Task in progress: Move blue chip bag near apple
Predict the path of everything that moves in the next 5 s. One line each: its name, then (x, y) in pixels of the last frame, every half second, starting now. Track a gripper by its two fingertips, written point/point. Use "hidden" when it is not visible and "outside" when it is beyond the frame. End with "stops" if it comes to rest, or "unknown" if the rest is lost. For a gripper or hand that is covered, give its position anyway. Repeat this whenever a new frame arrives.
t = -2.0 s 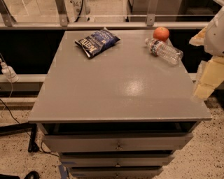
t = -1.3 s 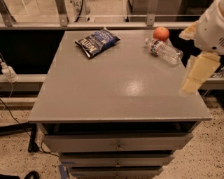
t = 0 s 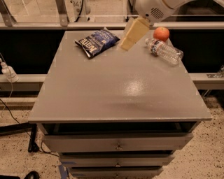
blue chip bag: (98, 42) (98, 42) (98, 42) (98, 42) (98, 42) (98, 42) (95, 41) (94, 37) (93, 31) (96, 18) (96, 17)
robot gripper: (121, 50)/(128, 0) (109, 48)/(123, 3) (89, 46)/(109, 10) (85, 50)/(103, 19) (84, 53)/(101, 25) (85, 57)/(101, 31) (85, 57)/(101, 34) (91, 46)/(98, 35) (95, 30)/(97, 25) (99, 18)/(101, 13) (99, 16)/(101, 12)

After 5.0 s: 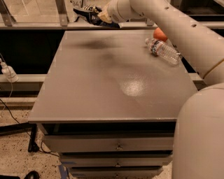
blue chip bag: (96, 17) (109, 15) (122, 14) (126, 19) (129, 23) (130, 24) (130, 26) (131, 27) (132, 28) (133, 30) (134, 31)
robot gripper: (99, 16)/(101, 12) (111, 14)/(114, 9) (125, 13)/(127, 8) (129, 17)/(131, 11) (131, 21)/(133, 15) (132, 23)/(134, 17) (132, 24)/(134, 18) (133, 25)/(135, 19) (134, 27)/(136, 20) (135, 30)/(137, 21) (136, 32)/(138, 22)

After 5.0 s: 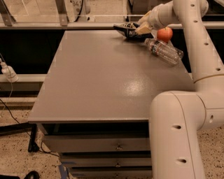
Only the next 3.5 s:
robot gripper: (136, 32)/(138, 22) (133, 38)/(143, 12) (132, 37)/(147, 3) (132, 29)/(149, 0) outside outside outside outside

